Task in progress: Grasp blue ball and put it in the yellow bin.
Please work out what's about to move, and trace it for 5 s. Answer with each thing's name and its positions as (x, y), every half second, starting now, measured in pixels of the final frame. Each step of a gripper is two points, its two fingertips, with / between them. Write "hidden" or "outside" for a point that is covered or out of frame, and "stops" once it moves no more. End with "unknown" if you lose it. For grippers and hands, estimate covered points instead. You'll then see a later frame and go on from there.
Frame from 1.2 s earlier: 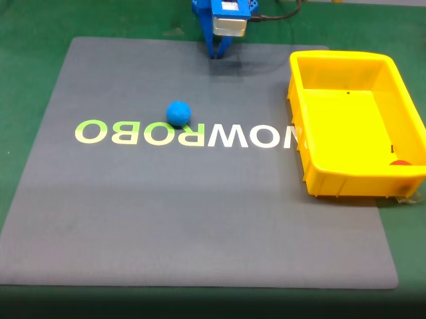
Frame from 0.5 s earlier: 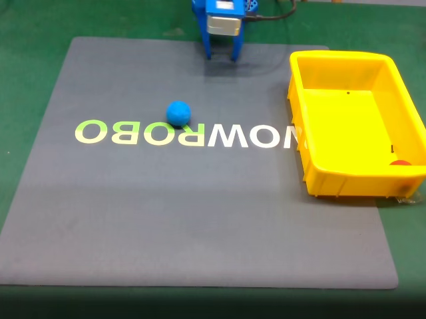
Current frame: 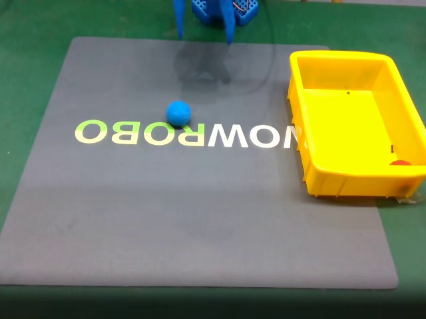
blue ball: (178, 114) (178, 114) (178, 114) (178, 114) (176, 114) (198, 88) (298, 40) (367, 29) (357, 94) (365, 125) (382, 142)
gripper: (180, 38)/(230, 43) (160, 69)/(210, 75) (149, 96)/(199, 101) (154, 111)/(200, 116) (158, 119)/(192, 123) (185, 95)/(211, 98) (285, 52)/(313, 51) (359, 44)/(380, 39) (367, 45)/(404, 27) (310, 48)/(340, 35) (240, 50)/(254, 49)

